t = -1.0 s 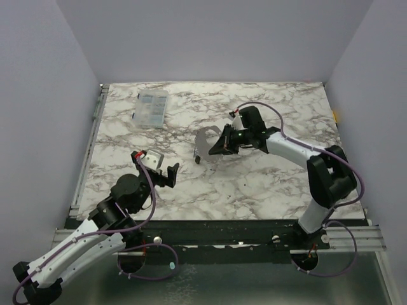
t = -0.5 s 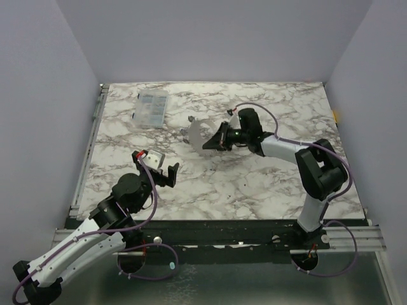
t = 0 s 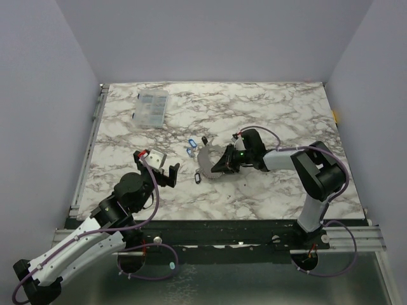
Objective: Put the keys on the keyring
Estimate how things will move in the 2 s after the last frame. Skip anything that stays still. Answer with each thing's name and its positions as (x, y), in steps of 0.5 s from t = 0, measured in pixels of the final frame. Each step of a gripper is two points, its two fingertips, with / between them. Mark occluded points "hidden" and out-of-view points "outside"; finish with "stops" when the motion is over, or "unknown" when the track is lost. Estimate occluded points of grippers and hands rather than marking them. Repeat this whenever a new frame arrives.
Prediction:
robot's right gripper: (212, 170)/(213, 171) (215, 174)/(222, 179) (231, 168)/(248, 173) (267, 140)/(286, 145) (280, 148)/(299, 153)

